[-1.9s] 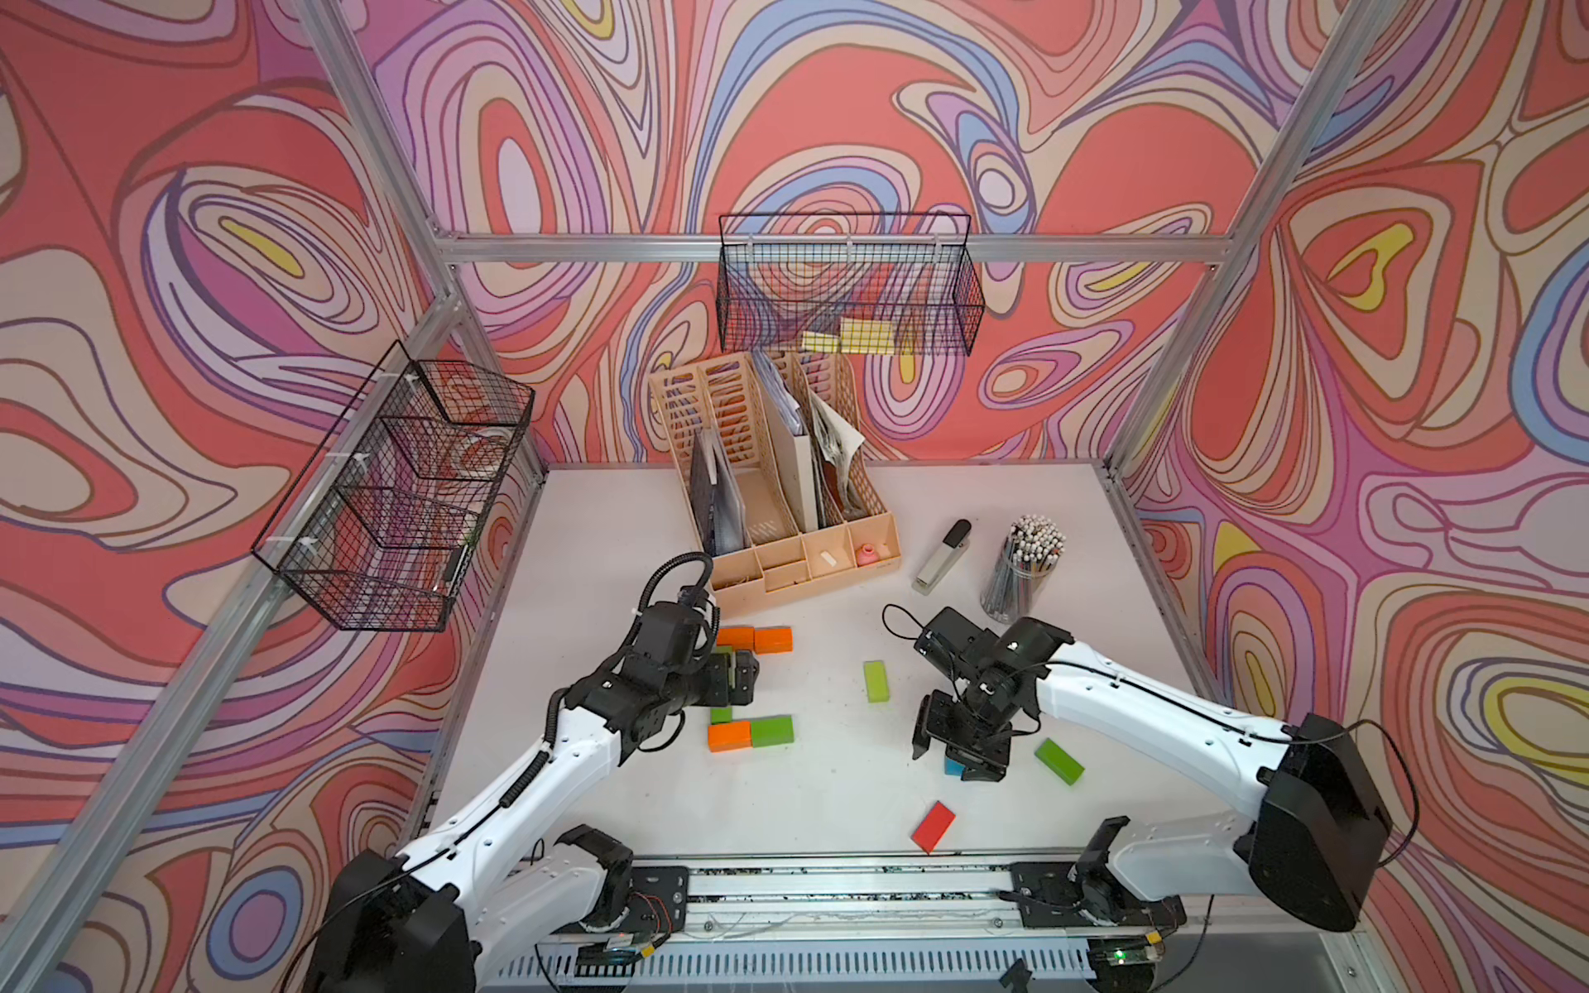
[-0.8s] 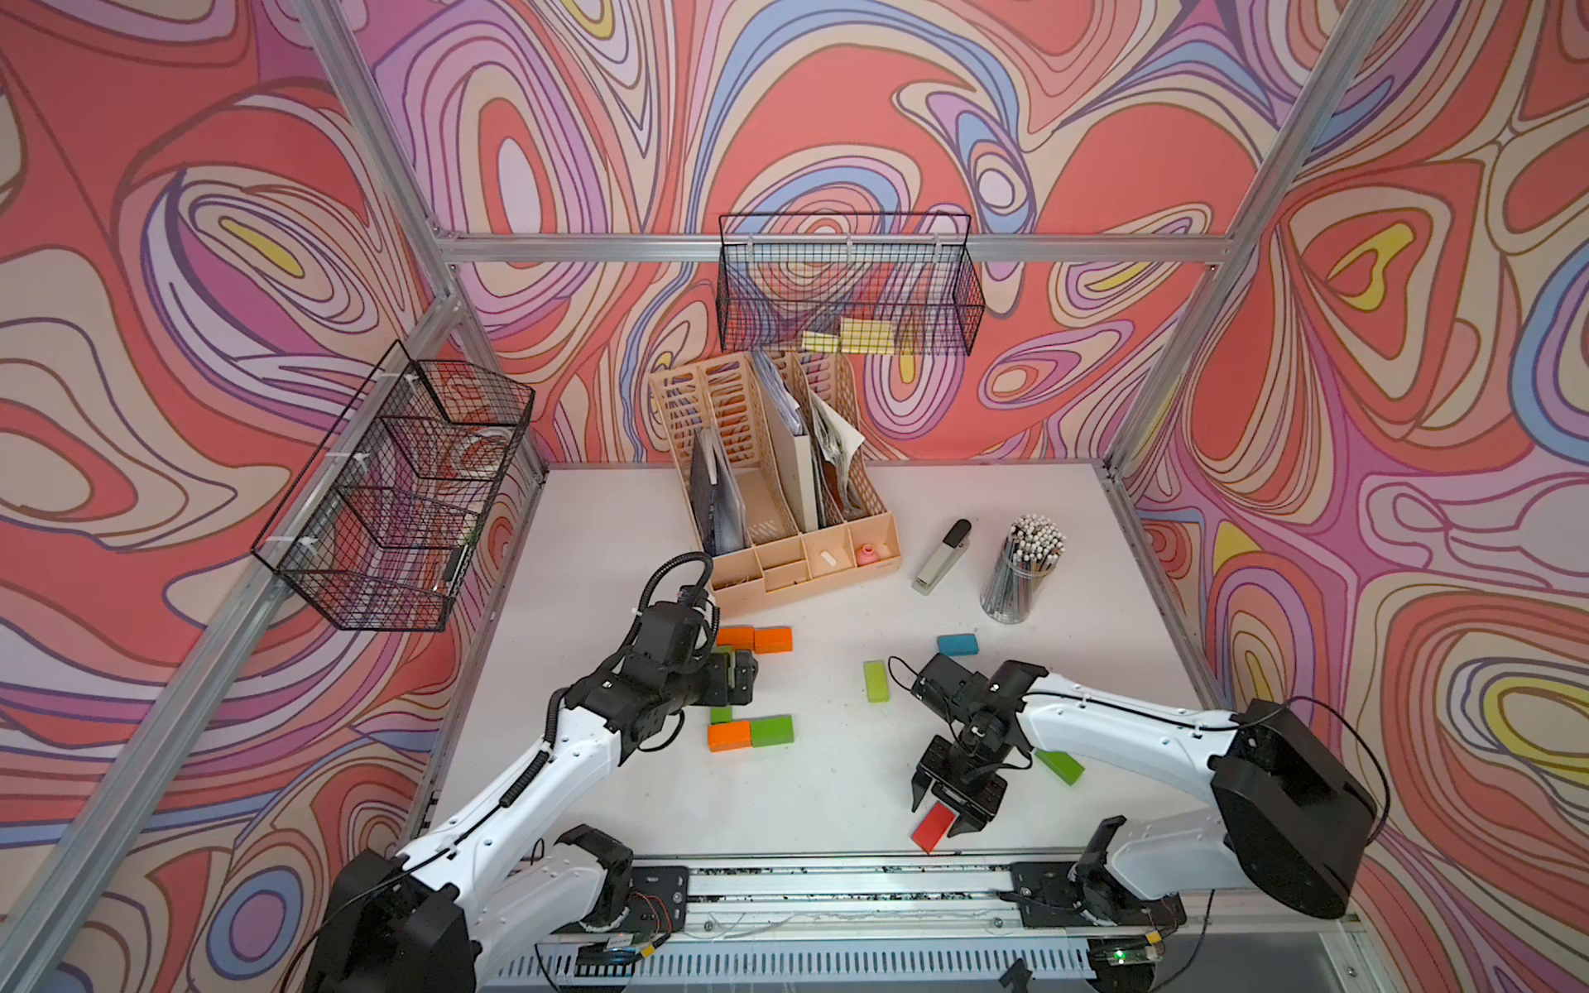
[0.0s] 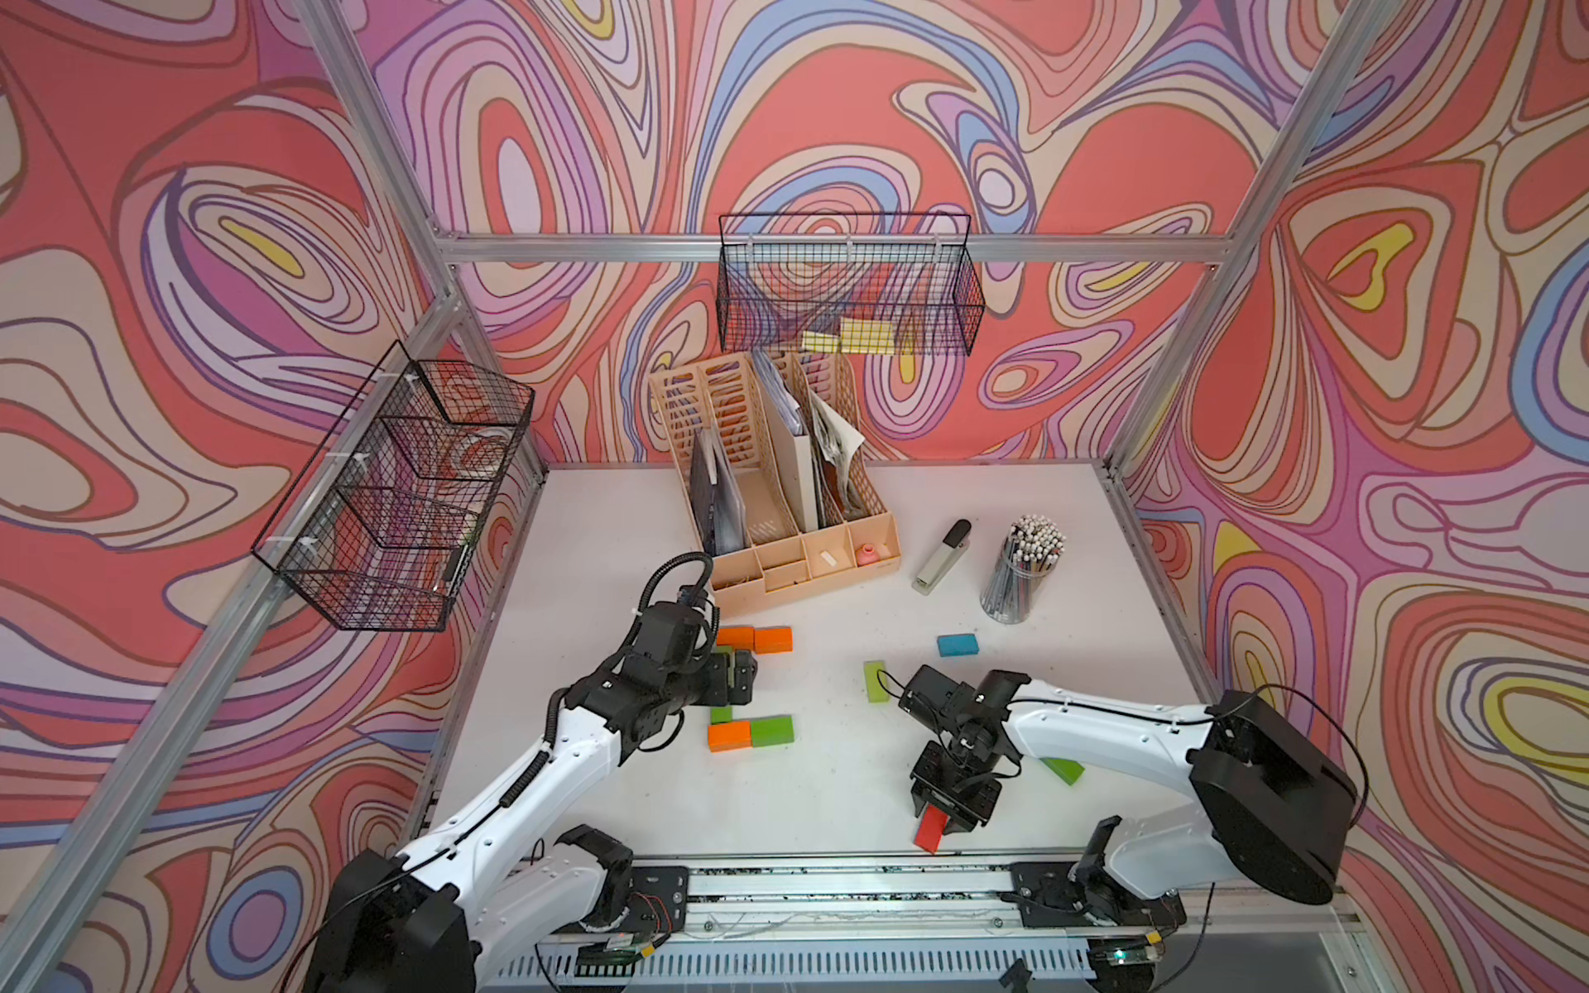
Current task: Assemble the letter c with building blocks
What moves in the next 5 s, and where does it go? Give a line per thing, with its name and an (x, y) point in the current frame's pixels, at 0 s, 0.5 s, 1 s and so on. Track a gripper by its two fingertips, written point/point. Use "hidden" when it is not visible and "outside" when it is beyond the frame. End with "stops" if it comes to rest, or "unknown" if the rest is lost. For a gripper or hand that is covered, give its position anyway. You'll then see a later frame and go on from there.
red block: (931, 827) (919, 797) (884, 740) (885, 742) (886, 744) (886, 740) (884, 722) stops
robot's left gripper: (696, 665)/(755, 667) (696, 665)/(755, 666) (695, 666)/(755, 667) (696, 666)/(755, 667) (695, 666)/(755, 667) (696, 666)/(755, 667) (696, 666)/(756, 667) (696, 667)/(755, 668) (699, 668)/(758, 669) (720, 678)/(775, 680) (728, 687)/(781, 688)
robot's right gripper: (920, 814)/(945, 832) (910, 785)/(929, 794) (872, 739)/(893, 737) (874, 735)/(905, 730) (873, 743)/(898, 741) (877, 740)/(897, 739) (874, 721)/(895, 720) stops

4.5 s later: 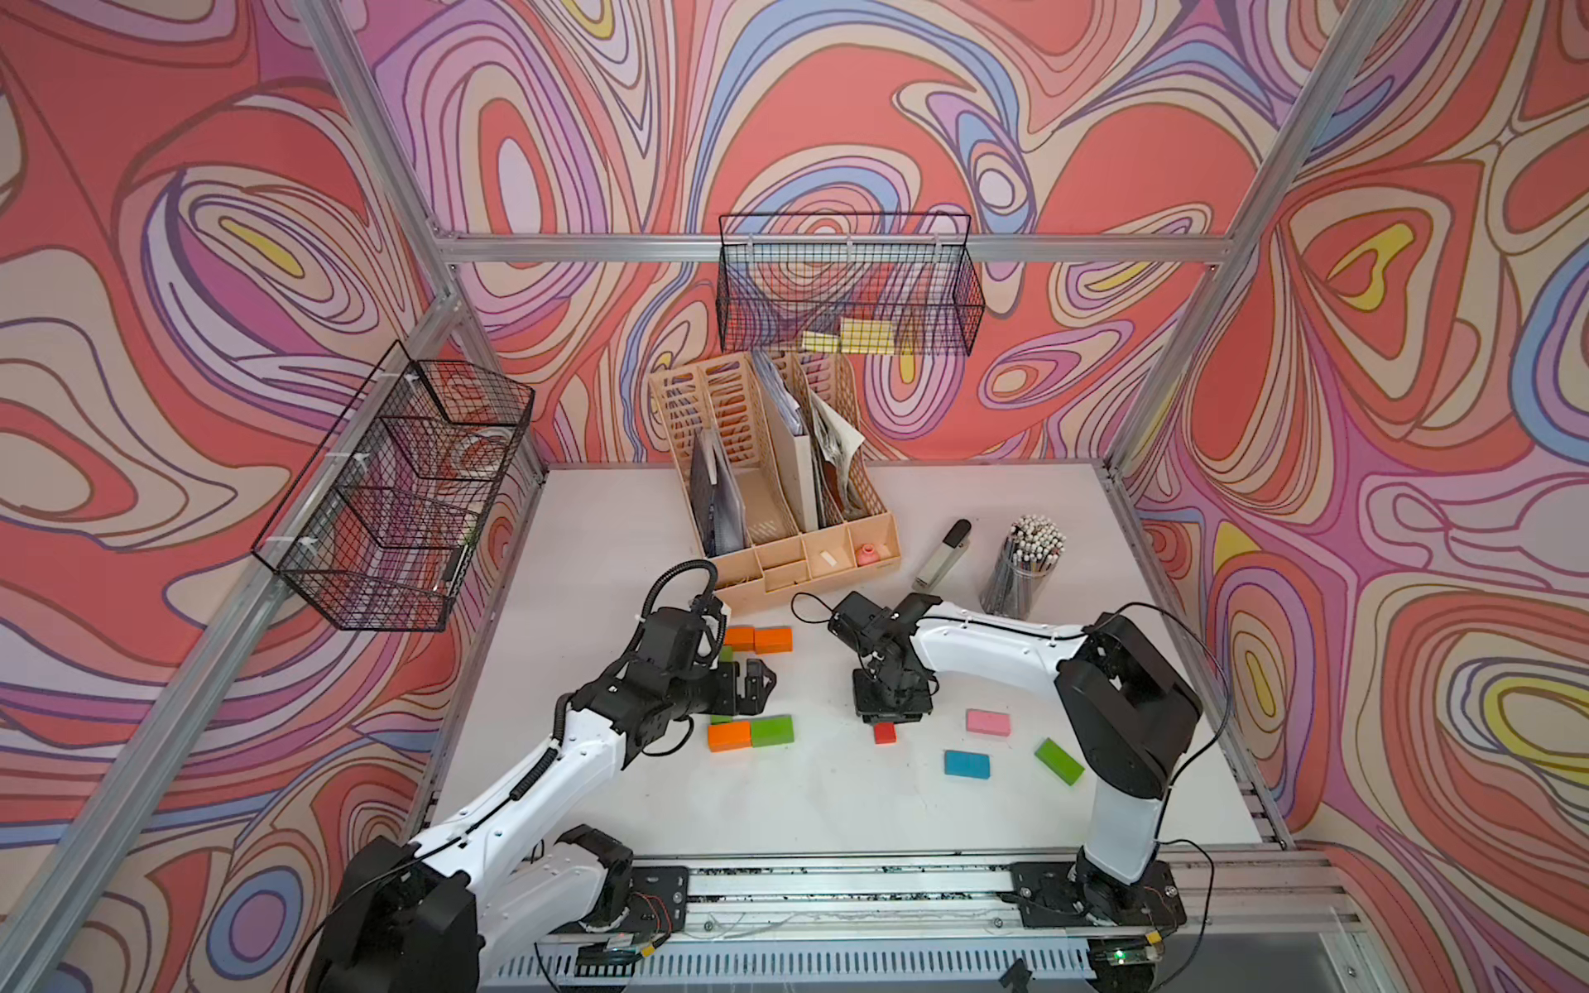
blue block: hidden hidden hidden hidden (956, 645) (956, 645) (957, 645) (958, 645) (948, 635) (908, 624) (889, 631)
robot's right gripper: (872, 720)/(894, 720) (873, 720)/(896, 720) (867, 699)/(908, 700) (932, 647)/(972, 662) (941, 635)/(998, 639) (942, 636)/(993, 632) (939, 641)/(988, 638) (937, 648)/(980, 646) (933, 637)/(968, 637) (879, 615)/(914, 615) (865, 628)/(900, 628)

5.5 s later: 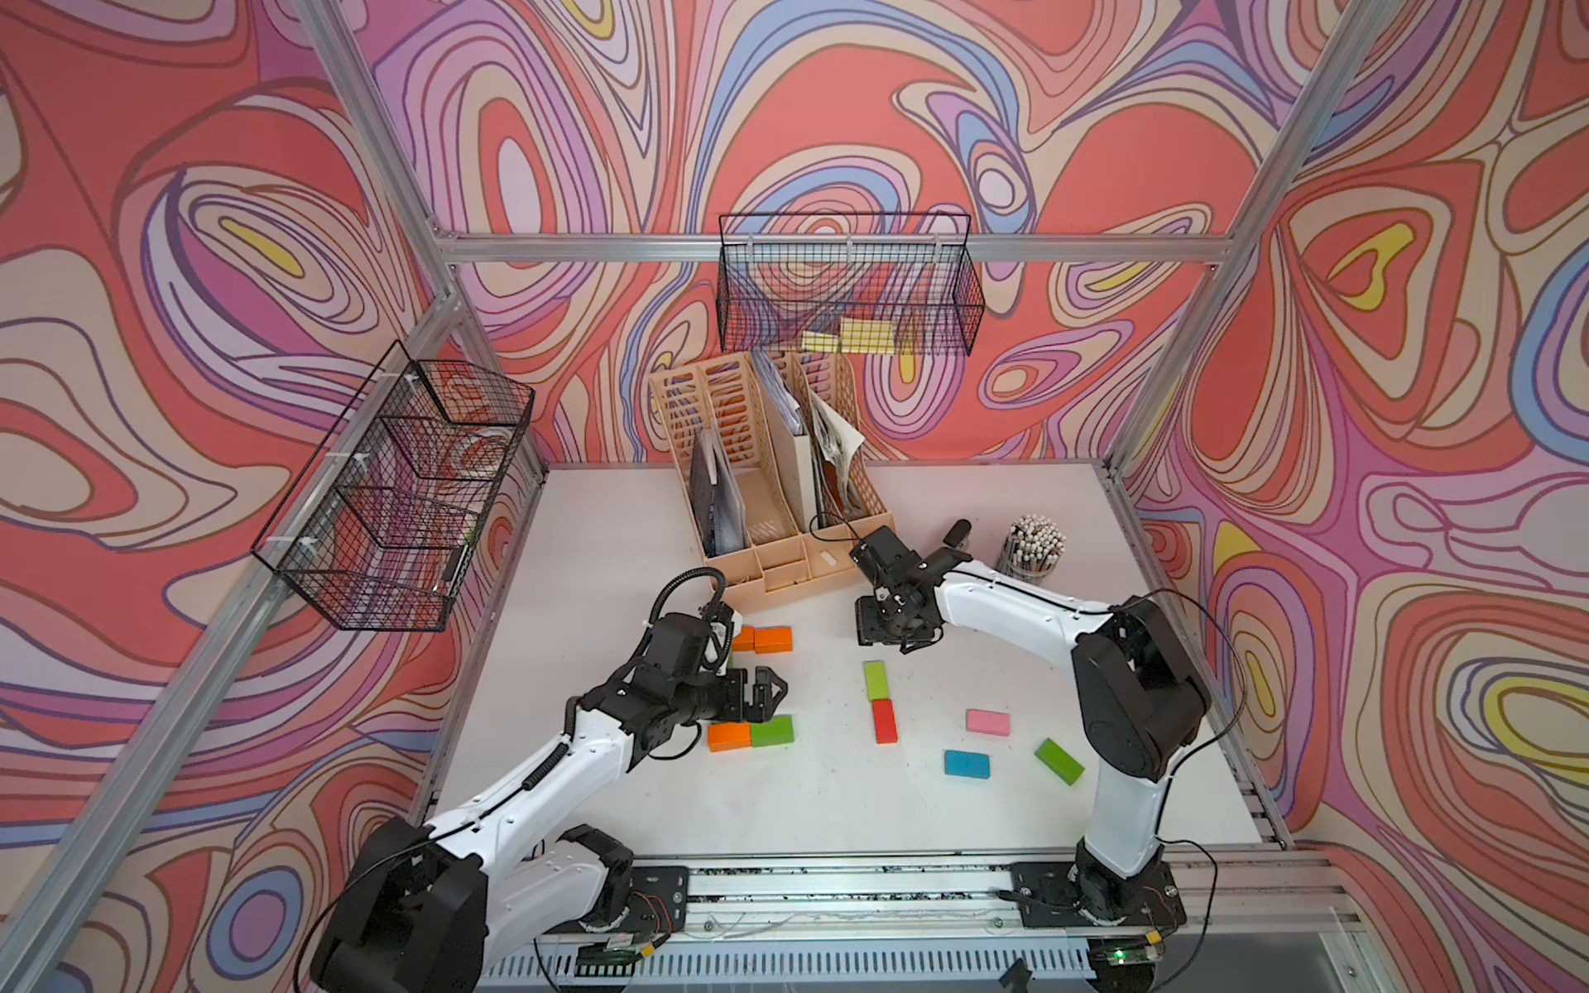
robot's right gripper: (863, 634)/(899, 632) (863, 640)/(899, 638) (863, 647)/(899, 643) (861, 648)/(897, 645) (861, 650)/(899, 646) (859, 650)/(900, 646) (860, 649)/(898, 646) (855, 644)/(904, 642) (876, 642)/(930, 653) (912, 704)/(973, 718) (940, 755)/(996, 766)

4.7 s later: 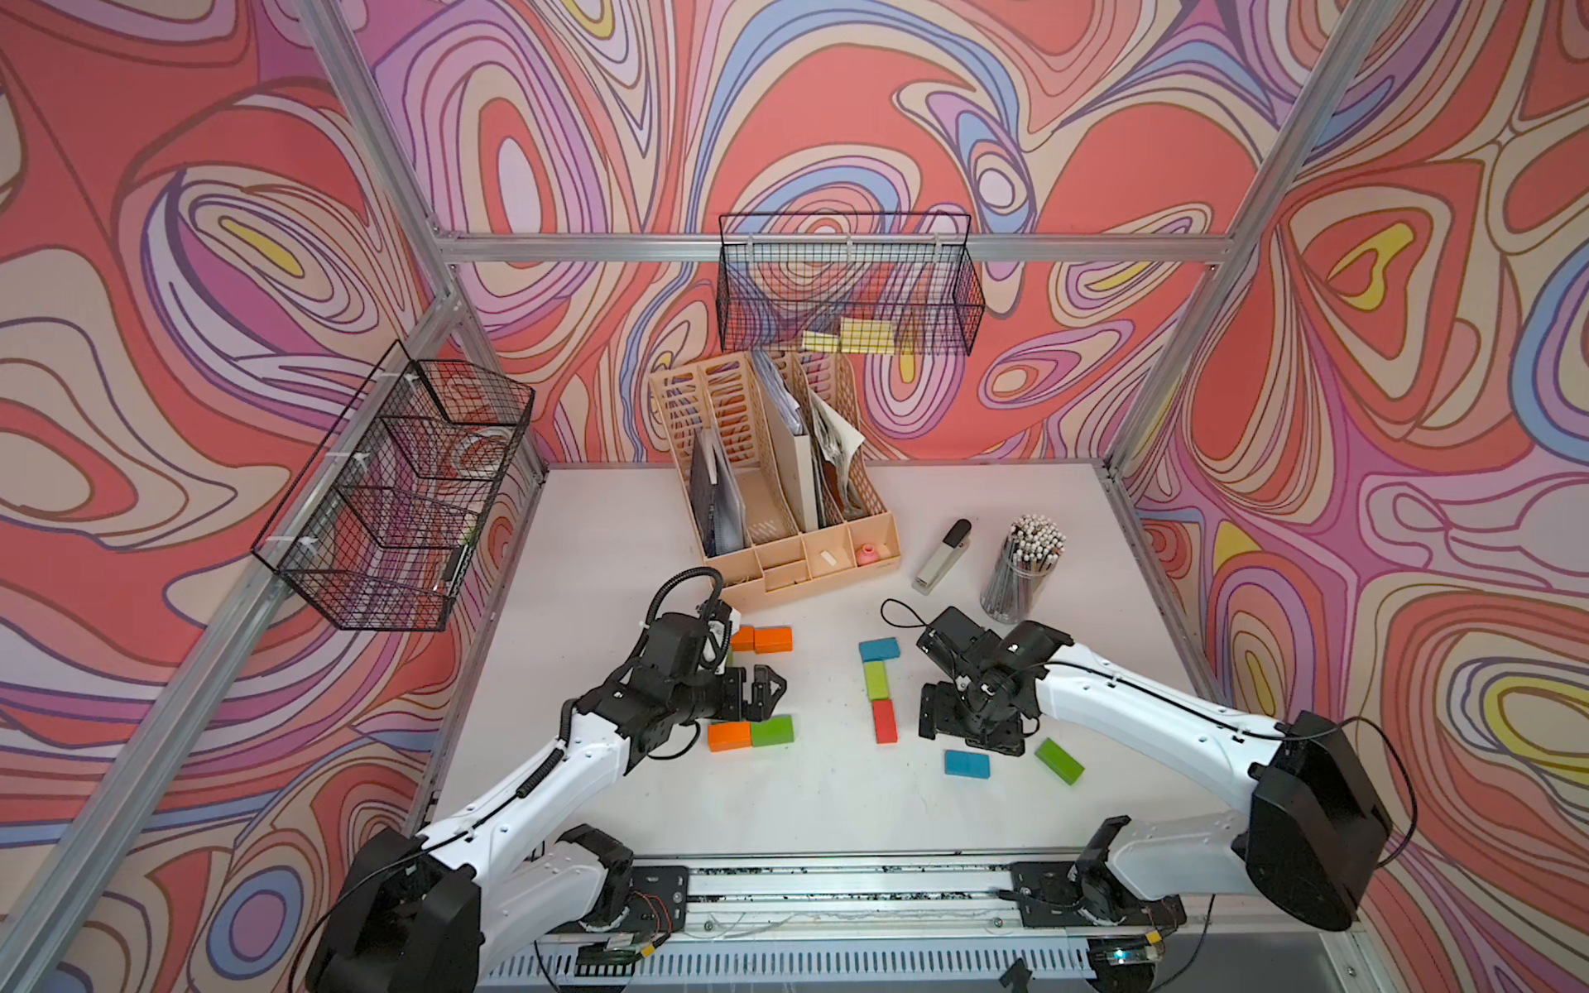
blue block: (966, 765) (966, 765) (966, 765) (965, 765) (959, 756) (938, 756) (919, 759) (908, 758) stops
robot's right gripper: (926, 731)/(985, 744) (943, 761)/(997, 771) (938, 762)/(998, 769) (941, 763)/(990, 769) (944, 760)/(987, 766) (914, 758)/(954, 755) (889, 765)/(930, 760) (882, 762)/(924, 759) stops

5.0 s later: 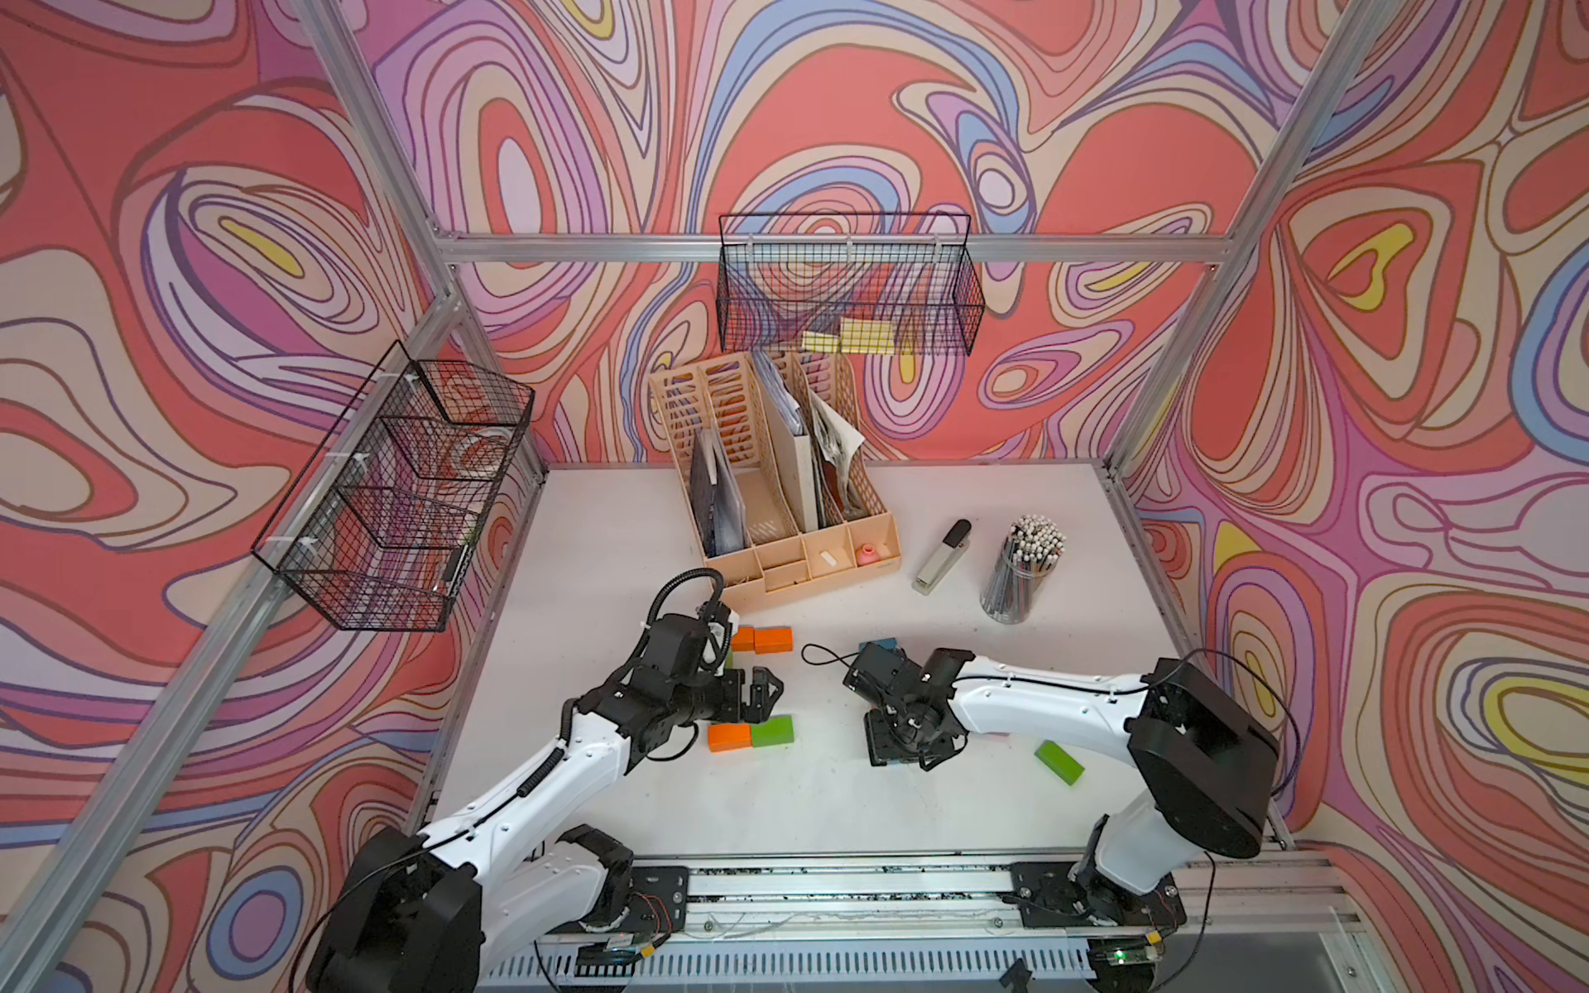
robot's right gripper: (877, 752)/(918, 748) (878, 753)/(920, 748) (876, 749)/(918, 745) (873, 748)/(919, 743) (875, 750)/(916, 745) (875, 748)/(919, 743) (882, 730)/(934, 730) (953, 709)/(1015, 731) (960, 711)/(1015, 722) stops

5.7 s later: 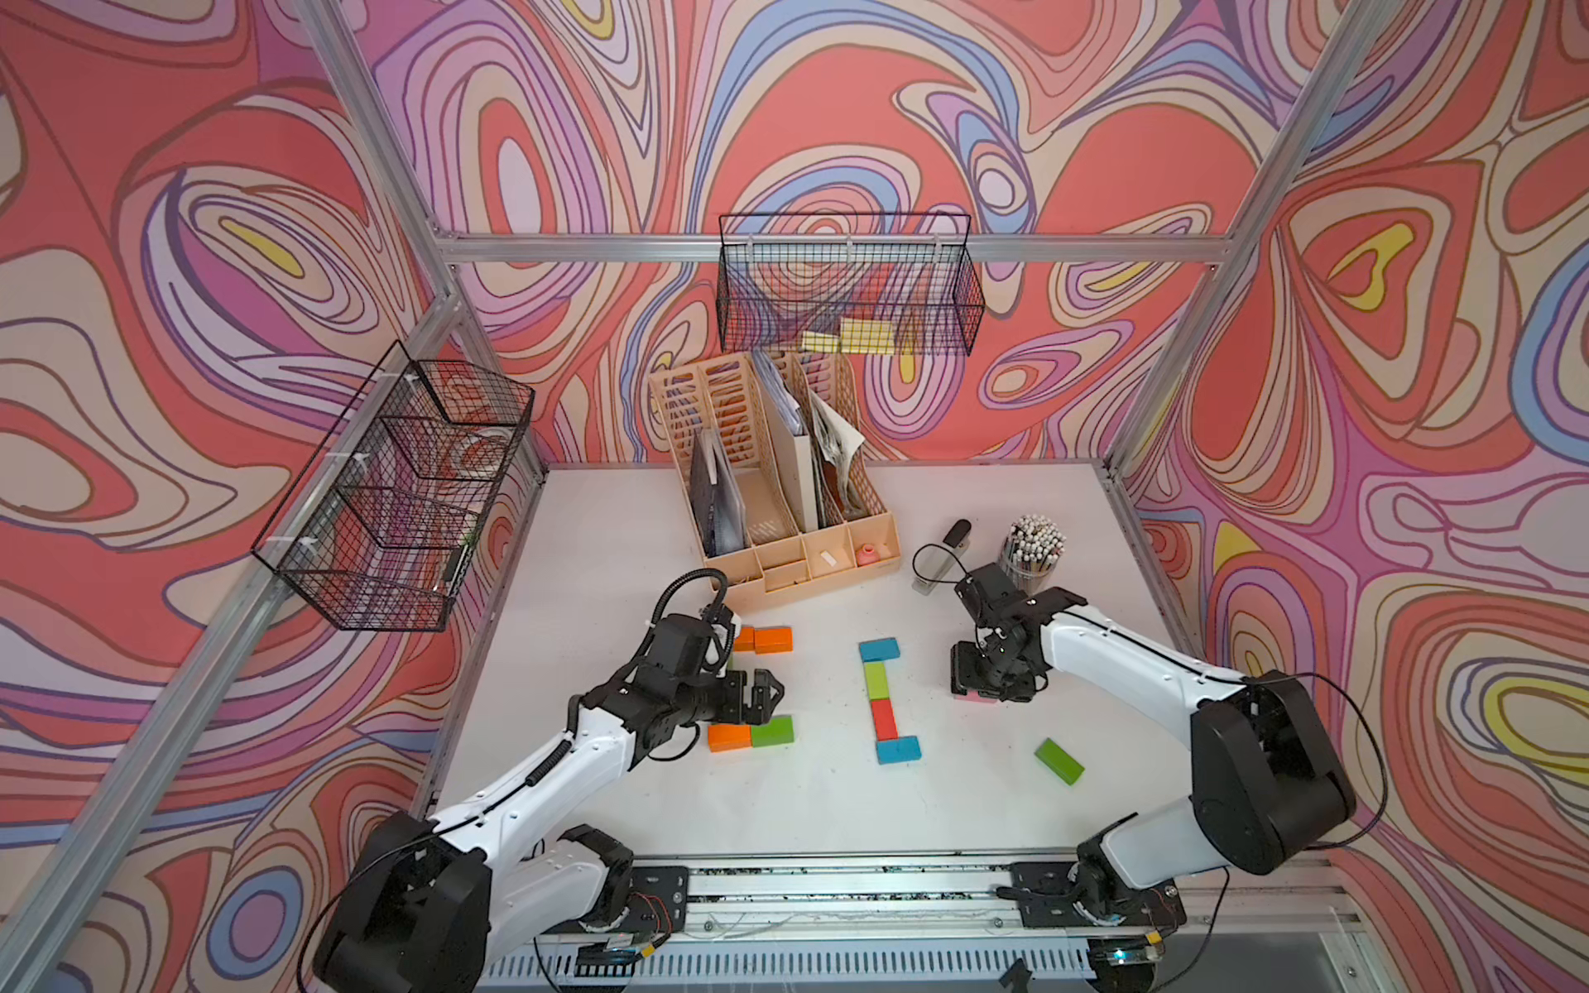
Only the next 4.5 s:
pink block: (978, 690) (953, 651) (936, 637) (926, 638) stops
robot's right gripper: (956, 688)/(995, 693) (927, 636)/(963, 634) (917, 643)/(951, 639) (906, 639)/(940, 636) (903, 642)/(938, 639) (901, 642)/(938, 639) (901, 641)/(938, 639) (921, 629)/(958, 626) (946, 633)/(985, 628) (947, 636)/(985, 631)

